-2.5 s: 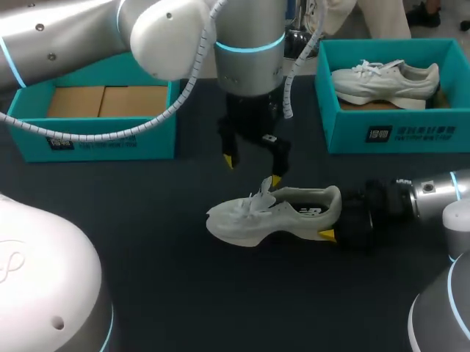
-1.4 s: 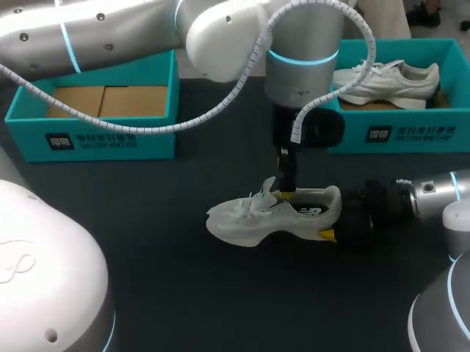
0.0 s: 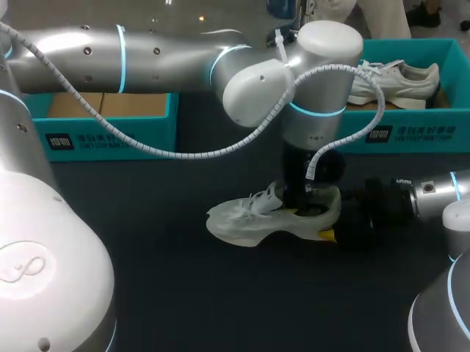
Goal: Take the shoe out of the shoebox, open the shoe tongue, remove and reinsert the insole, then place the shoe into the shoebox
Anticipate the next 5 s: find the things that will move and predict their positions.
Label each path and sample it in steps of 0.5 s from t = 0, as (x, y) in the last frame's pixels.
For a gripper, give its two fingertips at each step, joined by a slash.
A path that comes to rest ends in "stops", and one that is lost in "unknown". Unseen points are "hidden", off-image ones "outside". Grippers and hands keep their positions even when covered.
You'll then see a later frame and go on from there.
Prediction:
robot's left gripper: (288, 213)/(288, 213) (288, 221)/(288, 221) (288, 218)/(289, 225) (289, 214)/(290, 223) (286, 223)/(287, 226) (287, 224)/(287, 225) (287, 214)/(287, 215) (283, 205)/(283, 206) (285, 207)/(285, 208) (301, 194)/(305, 221) (301, 199)/(307, 226)

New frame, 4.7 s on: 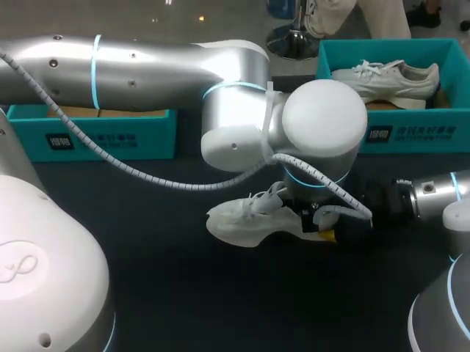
blue and black insole: hidden hidden (291, 208) (299, 204) (310, 198) (328, 165) (334, 140) (328, 131) (320, 116) (291, 85) (262, 67)
robot's left gripper: (302, 196)/(307, 225) (302, 200)/(308, 224) (308, 199)/(313, 217) (309, 208)/(310, 210) (324, 196)/(325, 198) (352, 152)/(354, 154) (355, 103)/(356, 105) (347, 100)/(349, 102) (345, 85)/(347, 86) (306, 41)/(307, 42) (270, 18)/(271, 18)

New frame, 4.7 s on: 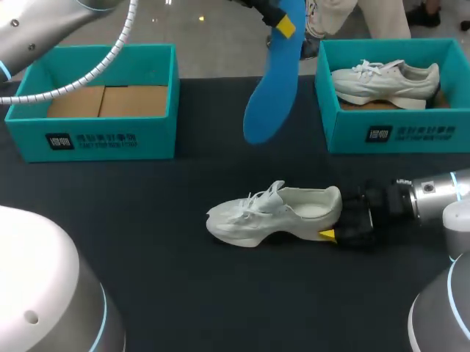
blue and black insole: (276, 75) (253, 62) (237, 56) (233, 53) stops
robot's left gripper: (289, 34)/(290, 34) (260, 10)/(261, 10) (241, 14)/(242, 14) (237, 8)/(237, 7) stops
robot's right gripper: (319, 234)/(318, 206) (319, 234)/(318, 206) (319, 234)/(318, 206) (319, 234)/(318, 206) (320, 234)/(319, 204) (330, 231)/(329, 200) (347, 215)/(346, 182) (355, 201)/(352, 167) stops

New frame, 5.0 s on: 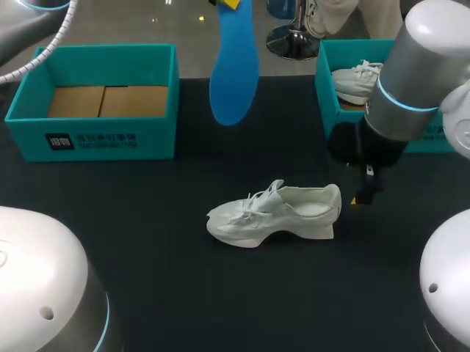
white sneaker: (274, 216) (274, 216) (274, 216) (274, 216) (274, 216) (275, 212) (279, 201) (283, 191) (286, 186) (289, 184) (292, 177)
robot's right gripper: (356, 203)/(352, 168) (353, 199)/(350, 165) (330, 187)/(329, 154) (314, 194)/(314, 163) (309, 203)/(308, 173) (309, 207)/(308, 188) (307, 200)/(307, 199) (314, 176)/(314, 174) (321, 165)/(321, 164) (321, 165)/(321, 164) (332, 166)/(333, 164)

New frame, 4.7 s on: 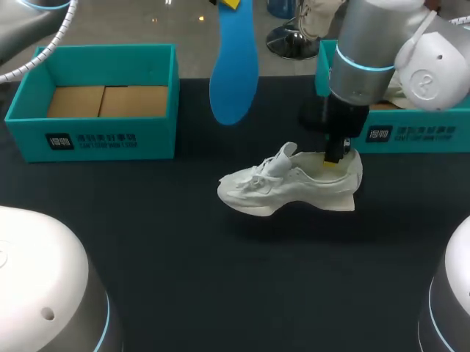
white sneaker: (292, 183) (292, 173) (292, 163) (295, 163) (298, 164) (295, 171) (290, 180) (286, 192) (285, 206) (284, 215) (283, 218)
robot's right gripper: (328, 166)/(328, 164) (333, 169)/(334, 168) (329, 171)/(330, 171) (327, 172)/(329, 171) (327, 180)/(329, 179) (323, 192)/(325, 192) (317, 201)/(319, 201) (314, 215)/(316, 215) (309, 231)/(311, 231) (305, 239)/(307, 239) (290, 231)/(314, 233)

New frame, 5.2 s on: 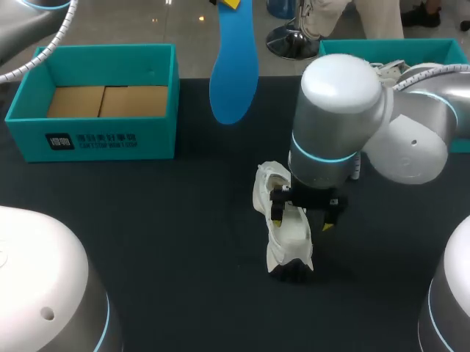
robot's right gripper: (281, 225)/(319, 228) (279, 176)/(319, 184) (279, 148)/(314, 160) (279, 147)/(312, 160) (272, 137)/(299, 157) (266, 117)/(284, 146) (262, 91)/(273, 128) (251, 84)/(262, 123) (254, 80)/(264, 122) (251, 84)/(255, 128) (246, 85)/(251, 129)

